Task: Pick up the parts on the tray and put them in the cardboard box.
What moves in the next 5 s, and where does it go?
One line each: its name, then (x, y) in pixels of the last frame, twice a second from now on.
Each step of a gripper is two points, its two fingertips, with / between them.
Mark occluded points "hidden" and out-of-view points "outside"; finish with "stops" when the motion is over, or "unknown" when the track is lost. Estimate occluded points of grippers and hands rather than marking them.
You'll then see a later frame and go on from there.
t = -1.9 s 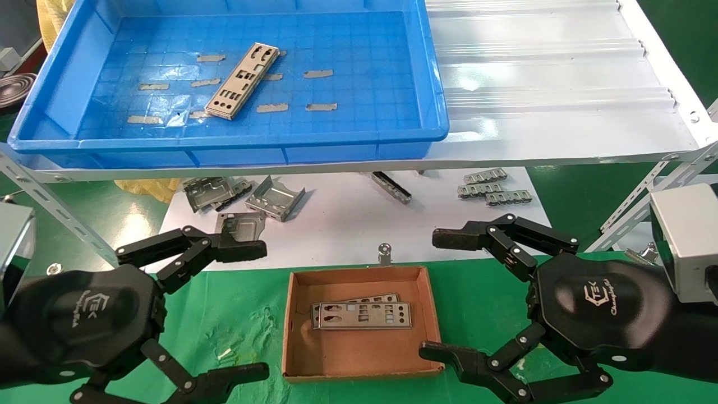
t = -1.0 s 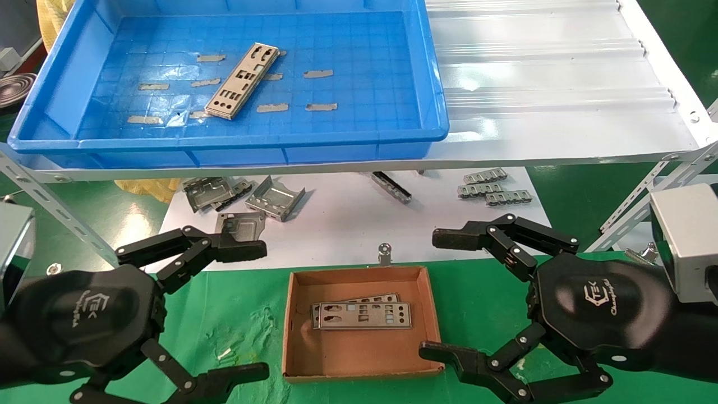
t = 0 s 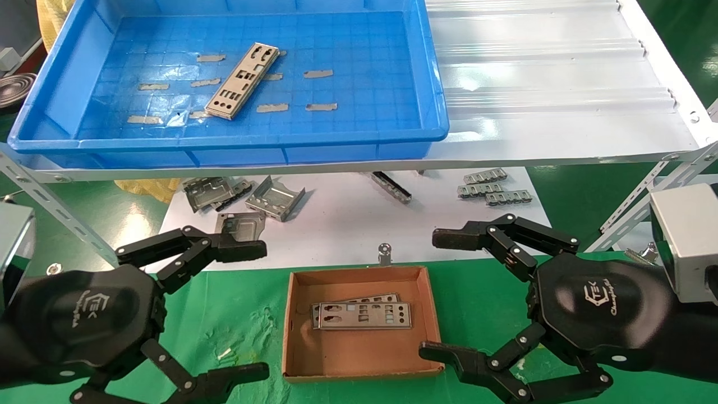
robot's left gripper: (259, 360)/(259, 262) (259, 360)/(259, 262) (259, 360)/(259, 262) (259, 360)/(259, 262) (259, 360)/(259, 262) (259, 360)/(259, 262) (259, 360)/(259, 262) (259, 360)/(259, 262) (262, 348)/(260, 252) (299, 140)/(277, 74) (305, 41)/(273, 3)
robot's right gripper: (427, 353)/(432, 240) (427, 353)/(432, 240) (427, 353)/(432, 240) (427, 353)/(432, 240) (427, 353)/(432, 240) (426, 352)/(432, 240) (421, 343)/(426, 245) (411, 319)/(415, 262) (407, 297)/(408, 280) (407, 291)/(407, 285) (407, 291)/(407, 285)

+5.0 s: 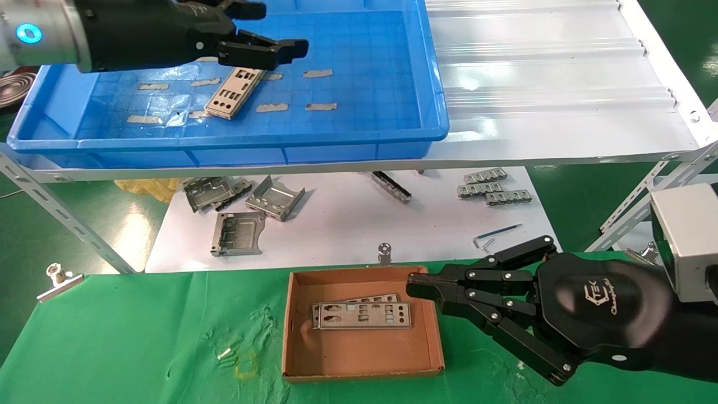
perforated metal I/O plate: (242, 81) (242, 81) (242, 81) (242, 81) (243, 80) (243, 79) (238, 59) (248, 46) (280, 122) (323, 221) (362, 305)
robot's left gripper: (305, 41)/(273, 3) (286, 56)/(252, 25) (275, 69)/(241, 43) (275, 73)/(244, 50) (270, 68)/(248, 52) (266, 65)/(253, 55) (263, 43)/(250, 33) (271, 22)/(259, 9) (303, 97)/(296, 78) (341, 231)/(338, 210) (376, 303)/(374, 284)
robot's right gripper: (407, 291)/(407, 285) (407, 294)/(408, 282) (409, 312)/(412, 267) (418, 338)/(424, 248) (426, 351)/(431, 241) stops

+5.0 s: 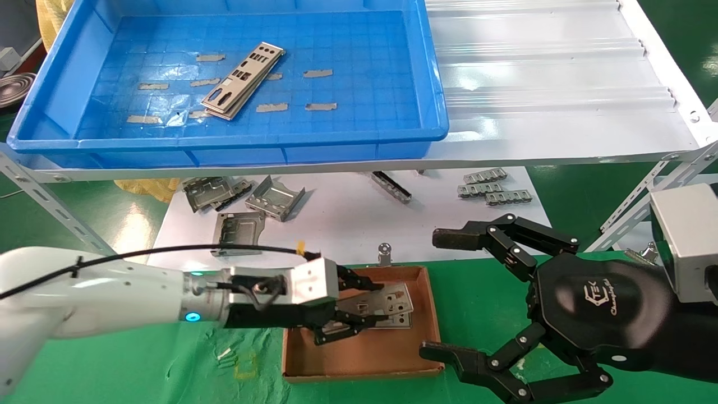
robot's left gripper: (376, 303)/(374, 284) (376, 312)/(375, 293) (378, 316)/(375, 286) (378, 322)/(368, 274) (366, 316)/(355, 262) (339, 300)/(327, 243) (308, 298)/(297, 234) (278, 323)/(271, 243) (257, 367)/(258, 266) (258, 364)/(258, 265) (259, 361)/(259, 263)

